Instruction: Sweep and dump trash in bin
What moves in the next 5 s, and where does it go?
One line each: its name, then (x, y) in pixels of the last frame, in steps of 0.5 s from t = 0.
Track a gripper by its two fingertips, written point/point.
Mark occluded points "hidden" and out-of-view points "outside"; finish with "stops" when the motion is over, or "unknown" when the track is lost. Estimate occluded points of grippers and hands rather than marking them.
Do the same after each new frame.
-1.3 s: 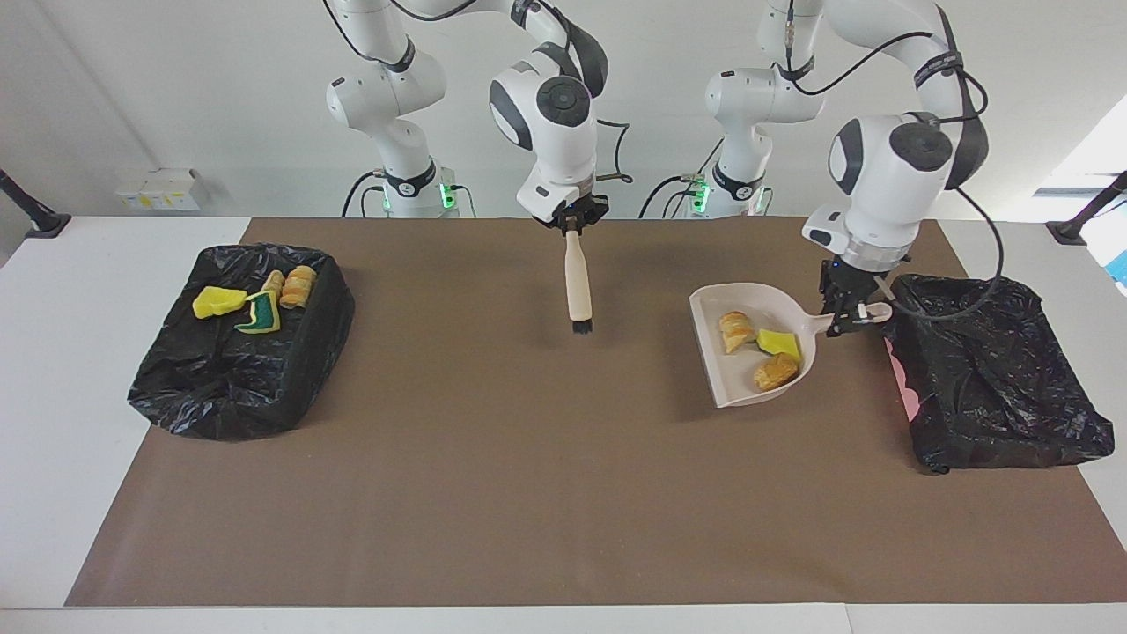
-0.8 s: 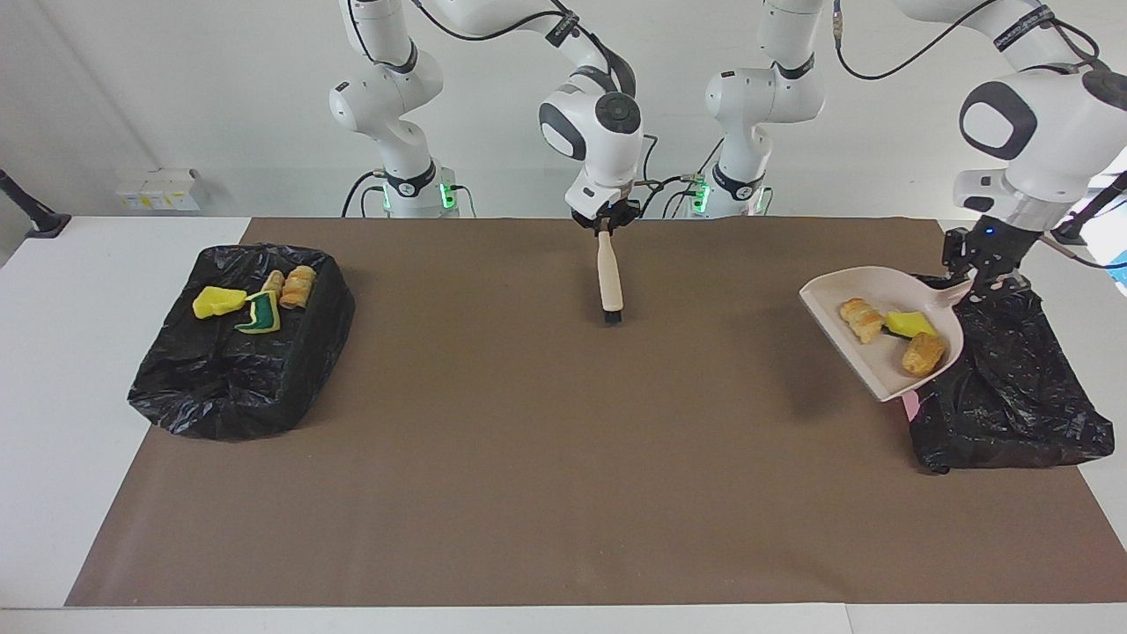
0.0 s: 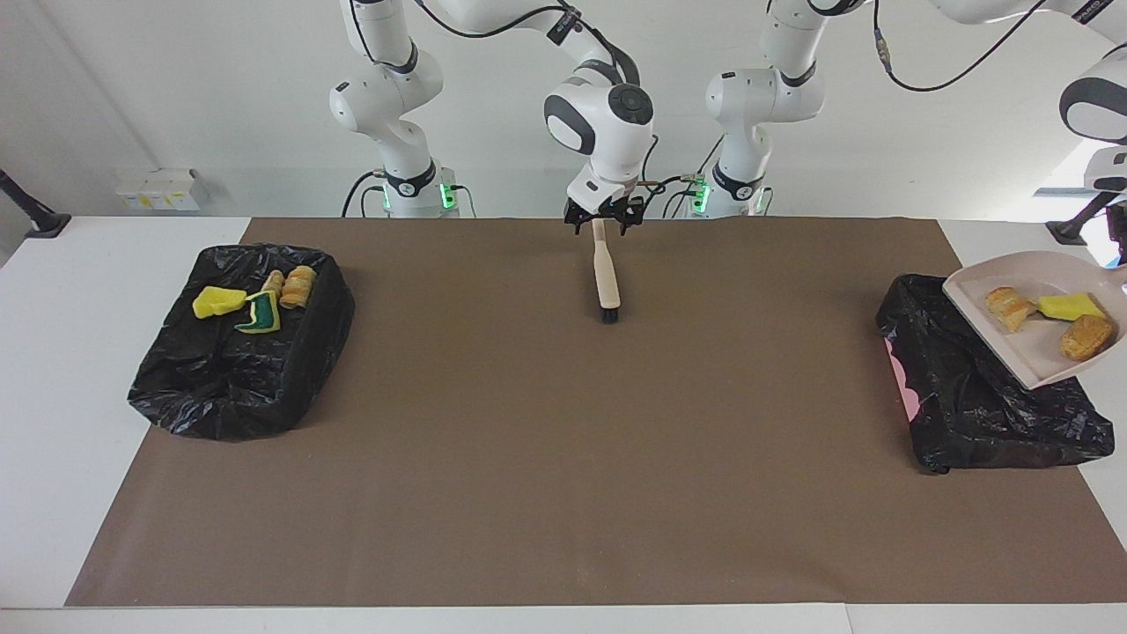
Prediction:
pale pink dustpan: (1041, 315) (1077, 319) (1081, 307) (1089, 297) (1102, 285) (1101, 278) (1063, 291) (988, 313) (839, 354) (709, 392) (632, 414)
pale pastry piece: (1009, 308) (1037, 312) (969, 330) (958, 335) stops
golden bread roll: (1085, 336) (1041, 350) (975, 368) (965, 371) stops
yellow sponge piece: (1069, 306) (1098, 310) (1065, 315) (1061, 311) (1054, 314) (1029, 323) (1014, 322) hidden (1014, 322) stops
robot's left gripper: outside outside outside outside outside outside (1118, 219)/outside (987, 260)/(1005, 269) (851, 292)/(869, 299) (715, 330)/(732, 334) (632, 346)/(649, 348)
robot's right gripper: (579, 232)/(620, 233) (535, 223)/(584, 221) (445, 235)/(500, 227) (344, 245)/(404, 236) (312, 236)/(374, 230) (274, 236)/(336, 234) (251, 236)/(312, 236) (253, 235)/(313, 237) (242, 244)/(304, 246) stops

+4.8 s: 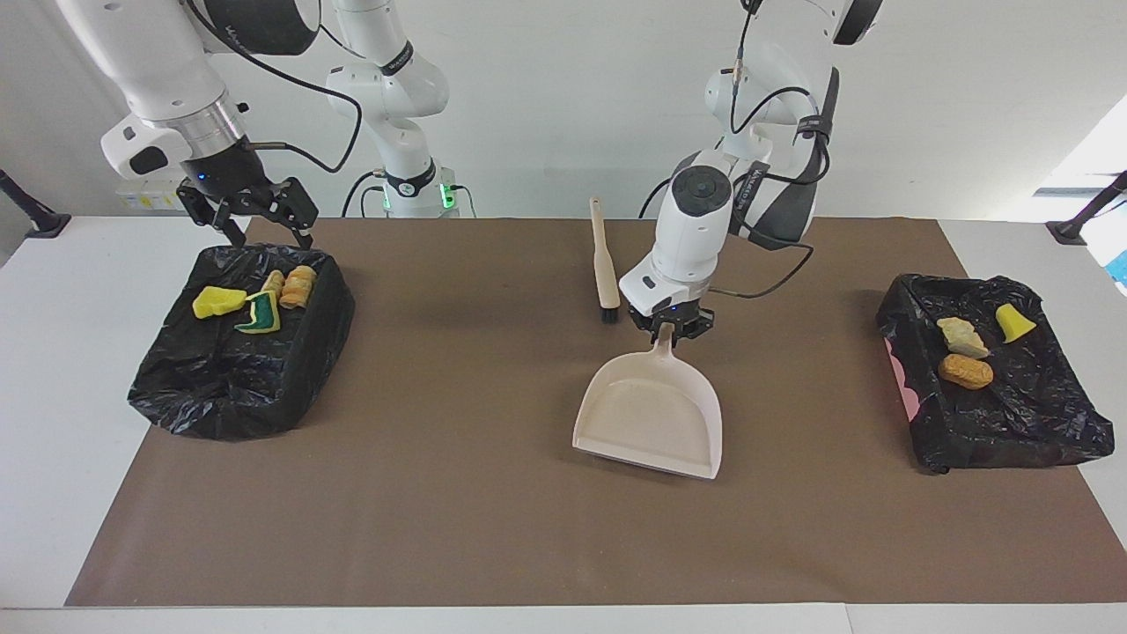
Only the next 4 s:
pale pink dustpan: (650, 409) (608, 422) (601, 428) stops
robot's left gripper: (657, 341)/(674, 344) (607, 359)/(623, 360) (599, 367)/(620, 369) (614, 367)/(666, 368) (709, 314)/(767, 315) (787, 257)/(849, 259) (838, 215)/(905, 221) stops

